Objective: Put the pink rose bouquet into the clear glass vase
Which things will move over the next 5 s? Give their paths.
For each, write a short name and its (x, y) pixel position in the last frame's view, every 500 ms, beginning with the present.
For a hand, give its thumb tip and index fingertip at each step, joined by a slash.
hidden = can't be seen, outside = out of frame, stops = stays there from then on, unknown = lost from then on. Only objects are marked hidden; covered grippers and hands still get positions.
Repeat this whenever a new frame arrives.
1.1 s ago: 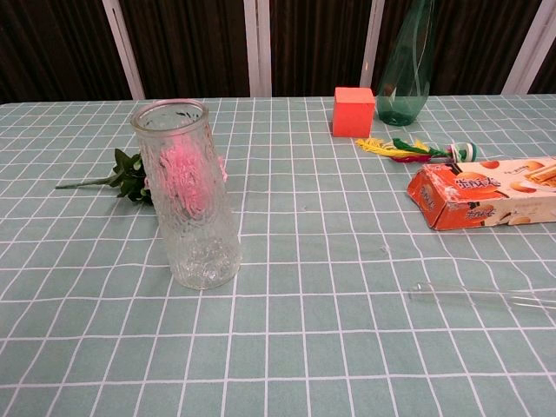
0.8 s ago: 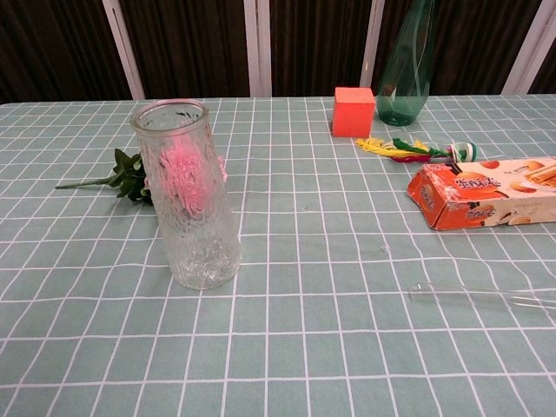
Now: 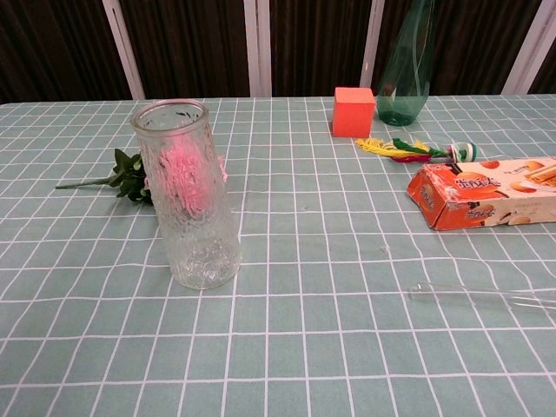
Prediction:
pink rose bouquet: (162, 175) (162, 175) (162, 175) (162, 175) (162, 175) (162, 175) (165, 174) (153, 140) (87, 33) (93, 0) (155, 0)
five-fingered robot hand: outside outside (37, 166)/(69, 89) (114, 189)/(144, 121) (147, 200)/(180, 135) (155, 200)/(185, 152) (163, 192)/(182, 163) (146, 158)/(167, 130) (79, 48)/(97, 10) outside outside

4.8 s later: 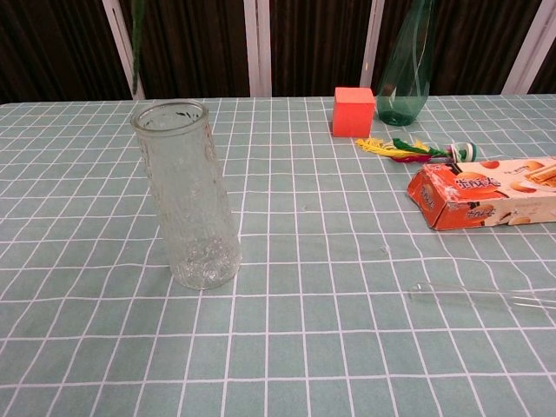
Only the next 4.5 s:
pink rose bouquet: (141, 0) (176, 0) (174, 1) (165, 10) (157, 40) (150, 65) stops
five-fingered robot hand: outside outside outside (163, 6)/(173, 3) (161, 33)/(169, 17) (154, 70)/(145, 35) (115, 58)/(97, 30) outside outside outside

